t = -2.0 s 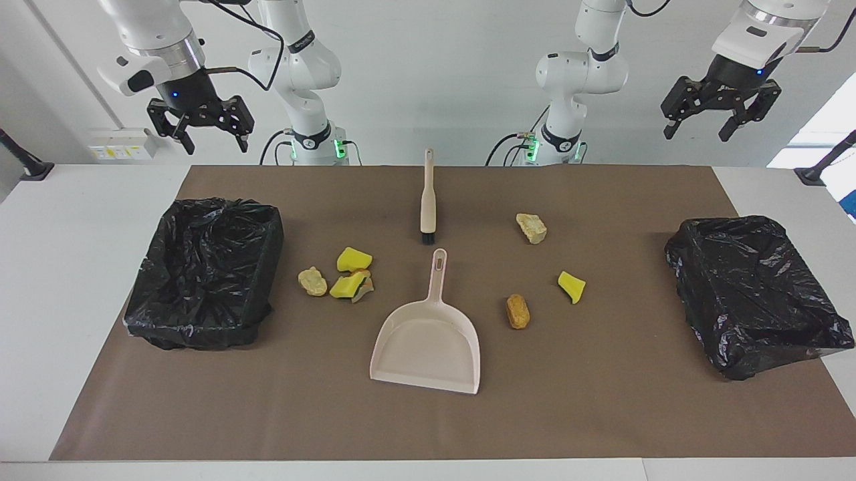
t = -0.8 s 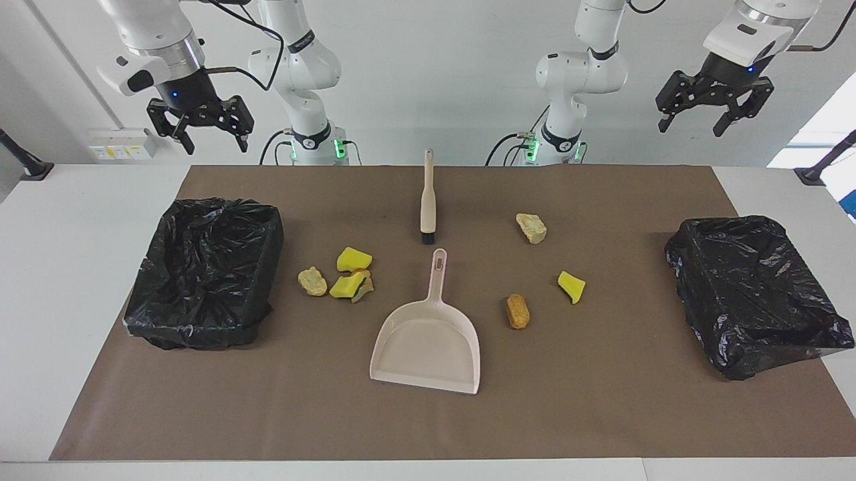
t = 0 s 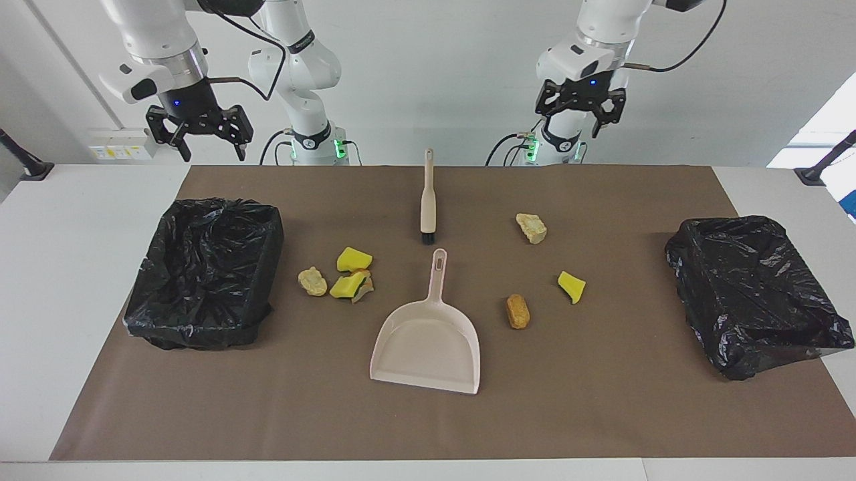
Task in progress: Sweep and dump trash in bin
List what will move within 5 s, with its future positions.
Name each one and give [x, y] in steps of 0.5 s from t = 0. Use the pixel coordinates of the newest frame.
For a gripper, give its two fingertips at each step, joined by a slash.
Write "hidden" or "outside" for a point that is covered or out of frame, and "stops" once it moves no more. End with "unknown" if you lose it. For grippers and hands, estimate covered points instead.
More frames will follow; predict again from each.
beige dustpan: [427, 337] [427, 337] [427, 337] [427, 337] [427, 337] [427, 337] [427, 337] [426, 336] [424, 336] [426, 338] [410, 307]
beige hand brush: [428, 200] [428, 200] [428, 200] [428, 200] [429, 200] [432, 200] [439, 200] [491, 206] [538, 231] [607, 279] [610, 290]
robot's left gripper: [548, 129]/[593, 135] [466, 144]/[503, 148] [419, 162]/[452, 165] [416, 171]/[447, 173] [420, 173]/[444, 174] [428, 175]/[437, 176] [452, 168]/[461, 167] [497, 180]/[507, 179] [562, 214]/[572, 214] [613, 241]/[623, 243] [617, 254]/[627, 257]
robot's right gripper: [191, 159]/[241, 159] [241, 234]/[289, 231] [326, 276]/[367, 278] [371, 267]/[410, 271] [409, 271]/[446, 276] [418, 278]/[455, 283] [418, 276]/[450, 281] [422, 273]/[449, 277] [430, 274]/[443, 275] [405, 275]/[419, 271] [350, 256]/[362, 248]

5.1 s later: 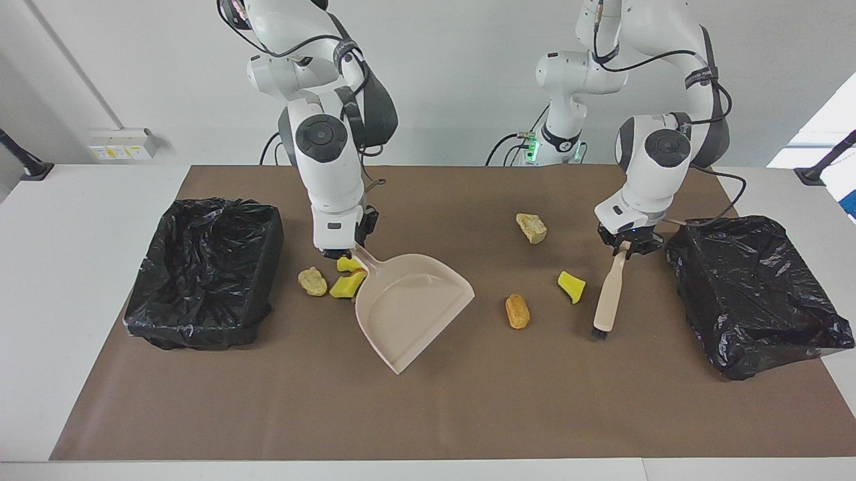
beige dustpan: [408, 303] [422, 280] [431, 272] [434, 269] [433, 268] stops
beige hand brush: [610, 291] [598, 282] [574, 267] [557, 246] [570, 209] [554, 205] [536, 213] [533, 227] [523, 237] [501, 239] [479, 240]
pale tan chunk: [531, 227] [531, 227] [531, 227] [531, 227] [531, 227] [529, 228] [526, 232] [518, 241] [501, 246] [473, 247] [445, 248]
yellow sponge wedge: [571, 286] [571, 286] [551, 270] [530, 257] [527, 255] [527, 255] [525, 258] [516, 265] [494, 268] [461, 265] [427, 262]
robot's left gripper: [617, 254]/[627, 257] [612, 247]/[622, 251] [583, 224]/[591, 228] [559, 209]/[568, 212] [569, 169]/[579, 169] [533, 168]/[541, 164] [510, 197]/[517, 193] [511, 211]/[519, 209] [509, 212]/[518, 211] [466, 198]/[475, 199] [462, 202]/[471, 203]
robot's right gripper: [348, 256]/[360, 248] [351, 260]/[356, 248] [374, 260]/[377, 249] [375, 261]/[378, 250] [373, 262]/[375, 251] [371, 263]/[373, 252] [374, 260]/[377, 249] [375, 253]/[378, 243] stops

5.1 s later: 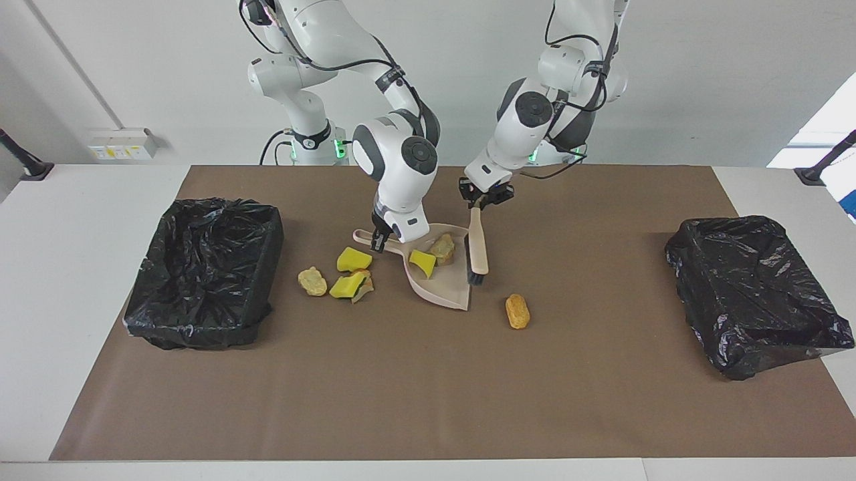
beige dustpan: [433, 262] [436, 263] [436, 262] [436, 262] [436, 262] [436, 262] [434, 263] [429, 267] [420, 273] [331, 270] [268, 266]
beige hand brush: [476, 240] [530, 276] [570, 309] [552, 306] [540, 294] [509, 265] [490, 251] [490, 254] [501, 255] [493, 196] [479, 186]
pale tan chunk: [441, 249] [444, 249] [444, 249] [444, 249] [444, 249] [443, 247] [441, 248] [436, 252] [427, 256] [344, 249] [285, 246]
yellow sponge wedge: [423, 262] [423, 262] [423, 262] [423, 262] [423, 262] [422, 261] [420, 261] [416, 264] [407, 270] [316, 266] [253, 264]
orange-brown nugget: [518, 311] [518, 311] [518, 311] [518, 311] [508, 304] [471, 280] [444, 263] [450, 267] [441, 273] [355, 268] [291, 263]
robot's left gripper: [467, 205]/[476, 206] [520, 235]/[530, 237] [570, 270]/[581, 273] [560, 266]/[570, 271] [537, 238]/[545, 243] [508, 220]/[517, 225] [496, 218]/[505, 222] [500, 220]/[509, 224] [515, 203]/[524, 205] [489, 166]/[498, 166] [462, 153]/[470, 153]
robot's right gripper: [374, 250]/[377, 240] [376, 245]/[381, 236] [376, 243]/[381, 234] [376, 243]/[381, 234] [376, 243]/[381, 234] [376, 244]/[381, 234] [376, 244]/[381, 234] [372, 246]/[377, 236] [333, 251]/[340, 241] [260, 245]/[269, 233] [138, 240]/[149, 229]

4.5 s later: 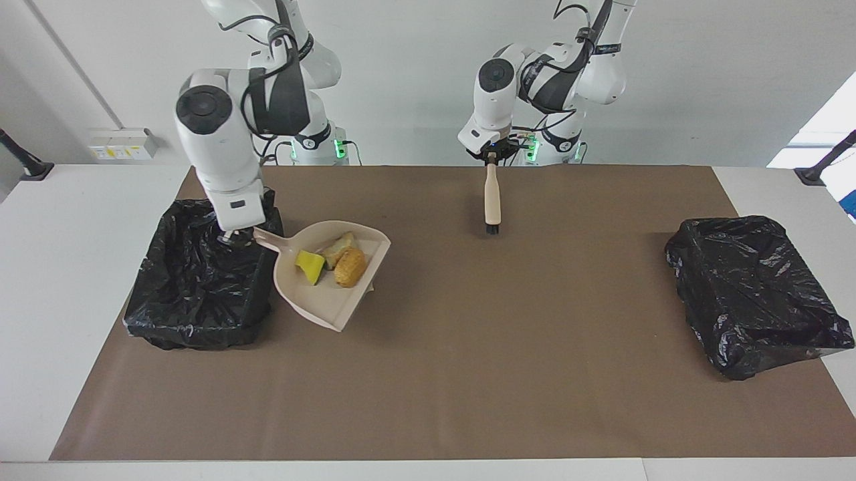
beige dustpan: [325, 270] [264, 266] [203, 261] [149, 254] [144, 253] [138, 252] [125, 248] [116, 246] [112, 245] [115, 245] [137, 243]
beige hand brush: [492, 192] [479, 185] [469, 182] [466, 186] stops
pale tan chunk: [338, 249] [281, 246] [221, 242] [161, 234] [158, 233] [163, 235] [165, 232] [171, 236] [184, 243] [190, 244] [191, 244]
yellow sponge wedge: [310, 266] [249, 263] [188, 259] [134, 252] [131, 252] [138, 255] [149, 257] [143, 257] [141, 259] [160, 271] [179, 286]
orange-brown nugget: [349, 267] [287, 263] [226, 258] [175, 250] [172, 249] [184, 254] [196, 265] [191, 268] stops
robot's left gripper: [487, 164]/[496, 164] [462, 153]/[470, 153] [459, 155]/[467, 155] [460, 158]/[469, 158] [450, 164]/[480, 165] [496, 187]/[533, 192] [589, 165]/[635, 169] [654, 130]/[703, 135] [684, 129]/[736, 135] [685, 135]/[737, 141] [678, 155]/[728, 161]
robot's right gripper: [253, 244]/[262, 233] [131, 240]/[142, 228] [76, 231]/[86, 219] [59, 237]/[67, 225] [47, 237]/[54, 225] [44, 240]/[50, 226] [28, 232]/[34, 218] [17, 224]/[23, 210] [21, 221]/[28, 207] [18, 211]/[25, 197] [20, 193]/[28, 179]

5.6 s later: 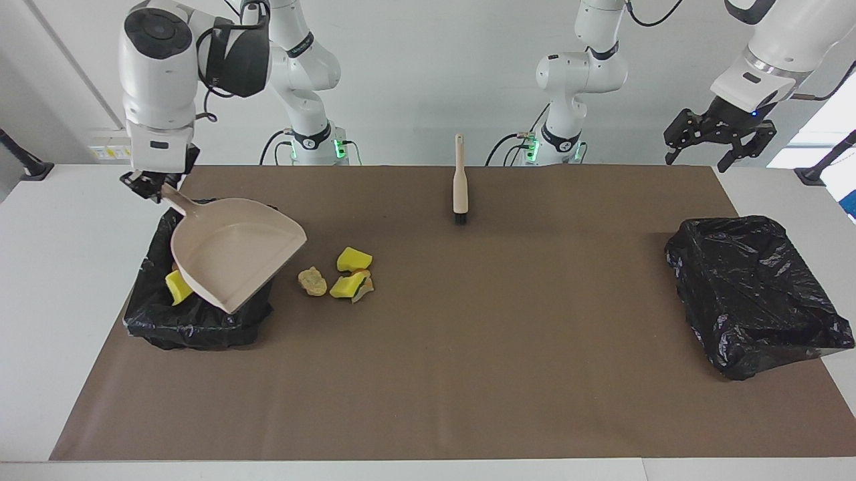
beige dustpan: [233, 249] [347, 294] [393, 302] [443, 305] [473, 308] stops
robot's left gripper: [670, 161]/[719, 168] [669, 162]/[718, 169] [670, 162]/[719, 168] [670, 162]/[719, 168] [672, 165]/[721, 170] [672, 161]/[722, 167] [672, 160]/[722, 166] [671, 164]/[721, 169] [578, 210]/[624, 216] [476, 257]/[514, 262] [457, 262]/[491, 266]
robot's right gripper: [152, 198]/[166, 189] [311, 232]/[326, 228] [399, 238]/[413, 238] [459, 249]/[472, 250] [470, 245]/[483, 245] [466, 252]/[480, 253] [434, 233]/[471, 235] [423, 183]/[460, 185] [432, 158]/[465, 161] [441, 157]/[470, 161] [444, 147]/[473, 151]

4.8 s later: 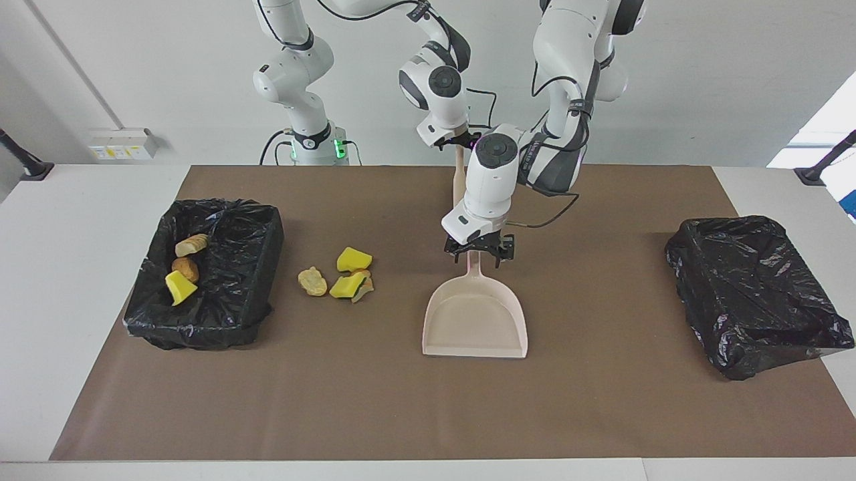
beige dustpan: [475, 310] [475, 310] [479, 313] [517, 317] [534, 318] [526, 293] [490, 272] [483, 258] stops
beige hand brush: [460, 183] [460, 183] [456, 183] [435, 194] [381, 228] [328, 258] [310, 269] [378, 253] [419, 237] [421, 228] [384, 227]
yellow sponge piece: [353, 259] [353, 259] [353, 259] [353, 259] [353, 259] [353, 259] [357, 258] [396, 243] [431, 231] [444, 232] [440, 243]
yellow sponge piece: [348, 285] [348, 285] [348, 285] [348, 285] [348, 285] [348, 285] [352, 283] [397, 266] [441, 251] [463, 250] [463, 250]
grey-tan scrap: [362, 287] [362, 287] [362, 287] [362, 287] [362, 287] [362, 287] [367, 285] [408, 265] [444, 245] [457, 240] [457, 240]
robot's left gripper: [458, 261]/[494, 265] [464, 268]/[485, 269] [478, 274]/[491, 274] [520, 270]/[534, 272] [559, 274]/[570, 281] [561, 261]/[568, 271] [527, 247]/[531, 257] [519, 237]/[523, 247] stops
robot's right gripper: [443, 148]/[473, 152] [447, 151]/[472, 154] [459, 153]/[467, 154] [444, 160]/[453, 162] [371, 189]/[381, 191] [319, 213]/[329, 215] [302, 225]/[312, 226] [371, 211]/[381, 211] [413, 195]/[422, 193] [413, 180]/[423, 178] [320, 203]/[331, 203]

